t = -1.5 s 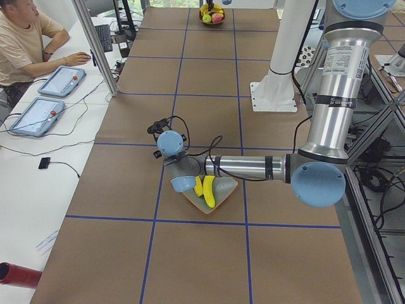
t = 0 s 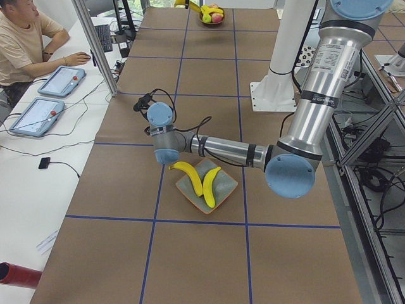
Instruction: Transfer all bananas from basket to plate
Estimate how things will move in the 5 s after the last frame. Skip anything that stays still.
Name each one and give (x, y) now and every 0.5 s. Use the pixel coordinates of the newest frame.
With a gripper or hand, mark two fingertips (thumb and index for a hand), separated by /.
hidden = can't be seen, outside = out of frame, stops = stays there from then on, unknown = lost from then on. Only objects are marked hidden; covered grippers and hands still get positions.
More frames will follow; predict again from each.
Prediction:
yellow banana: (189, 4) (185, 16) (182, 28) (179, 39) (185, 45) (188, 48) (189, 49) (189, 52) (188, 57) (184, 73) (188, 103)
robot's left gripper: (152, 129)/(166, 116) (158, 102)/(166, 86) (176, 79)/(180, 62) (188, 71)/(193, 54) (195, 68)/(199, 51) (199, 67)/(203, 51) (200, 64)/(203, 53) (201, 63)/(203, 55) (200, 65)/(202, 59) (196, 87)/(199, 80) (193, 118)/(197, 111)
robot's right gripper: (186, 10)/(187, 8) (178, 22)/(179, 21) (173, 35)/(176, 35) (176, 46)/(178, 46) (184, 54)/(186, 55) (189, 57)/(190, 58) (189, 57)/(191, 58) (189, 57)/(190, 58) (185, 47)/(187, 51) (180, 37)/(184, 40) (181, 34)/(184, 32)

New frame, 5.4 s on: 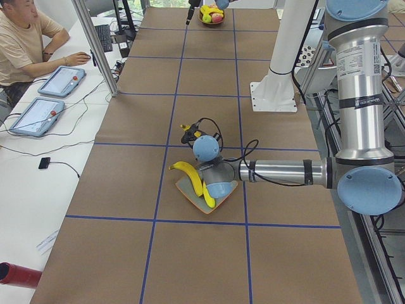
yellow banana: (198, 135) (199, 151) (201, 167) (201, 170) hidden hidden hidden hidden hidden hidden hidden
robot's left gripper: (206, 150)/(211, 144) (207, 174)/(213, 169) (203, 182)/(212, 175) (194, 181)/(209, 169) (184, 169)/(198, 157) (179, 164)/(193, 151) stops
robot's right gripper: (187, 26)/(188, 22) (190, 19)/(189, 14) (191, 16)/(189, 11) (192, 15)/(190, 10) (198, 10)/(195, 5) (206, 10)/(202, 5) (210, 12)/(207, 6) (212, 13)/(208, 8) stops

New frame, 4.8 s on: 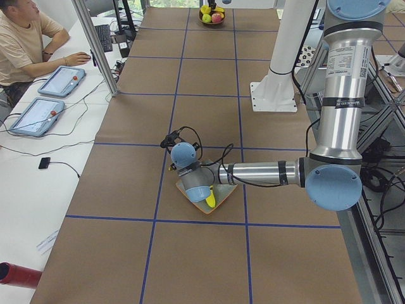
curved yellow banana: (213, 9) (209, 5) (205, 2) (195, 8) (185, 20) (176, 36) (174, 46) (179, 54) (183, 59) (184, 64) (184, 76)
robot's left gripper: (179, 164)/(193, 151) (179, 164)/(193, 151) (179, 163)/(193, 151) (174, 154)/(187, 140) (161, 123)/(172, 108) (167, 92)/(176, 77) (183, 78)/(192, 64) (188, 76)/(197, 62) (190, 75)/(199, 61) (194, 74)/(202, 61) (197, 72)/(201, 66)
robot's right gripper: (212, 14)/(209, 10) (209, 13)/(207, 10) (203, 6)/(202, 3) (194, 7)/(194, 4) (181, 23)/(182, 21) (171, 40)/(173, 40) (172, 49)/(175, 48) (179, 58)/(182, 57) (184, 63)/(187, 62) stops

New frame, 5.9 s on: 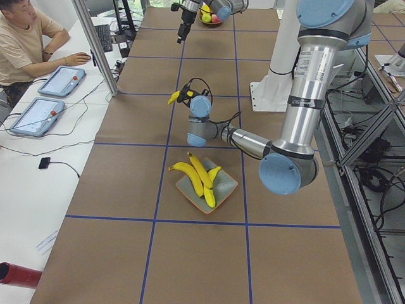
curved yellow banana: (184, 96) (189, 120) (194, 144) (199, 169) (190, 168) (187, 170) (191, 179) (195, 194) stops
robot's left gripper: (197, 105)/(201, 98) (200, 136)/(205, 129) (210, 163)/(215, 156) (216, 181)/(221, 173) (204, 177)/(208, 169) (201, 174)/(204, 165) (205, 176)/(209, 163) (205, 177)/(211, 162) (199, 167)/(207, 152) (172, 165)/(180, 149) (141, 188)/(155, 171)
robot's right gripper: (179, 45)/(183, 42) (177, 38)/(180, 34) (177, 37)/(180, 33) (177, 37)/(180, 33) (177, 37)/(180, 33) (177, 37)/(180, 33) (177, 37)/(180, 33) (177, 37)/(180, 33) (176, 34)/(179, 30) (175, 26)/(178, 21) (178, 21)/(180, 15)

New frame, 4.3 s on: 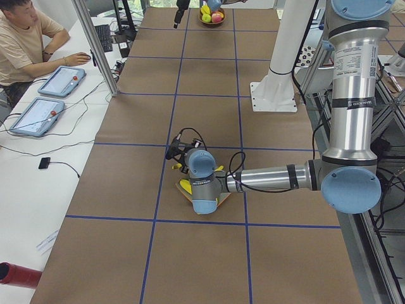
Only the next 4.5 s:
human hand on the left: (41, 61)/(44, 64) (41, 61)/(44, 64) (41, 61)/(44, 64) (41, 61)/(44, 64) (41, 61)/(44, 64) (41, 61)/(44, 64) (41, 61)/(43, 64) (41, 60)/(44, 62) (41, 58)/(45, 59) (42, 55)/(46, 56)
robot's left gripper: (182, 162)/(189, 147) (150, 179)/(161, 162) (138, 197)/(154, 181) (156, 209)/(168, 189) (169, 218)/(178, 196) (177, 218)/(186, 196) (183, 219)/(192, 197) (187, 221)/(195, 199) stops
robot's right gripper: (175, 29)/(178, 24) (176, 22)/(179, 17) (182, 18)/(184, 12) (186, 15)/(187, 9) (193, 12)/(193, 6) (203, 7)/(202, 1) (210, 5)/outside stops

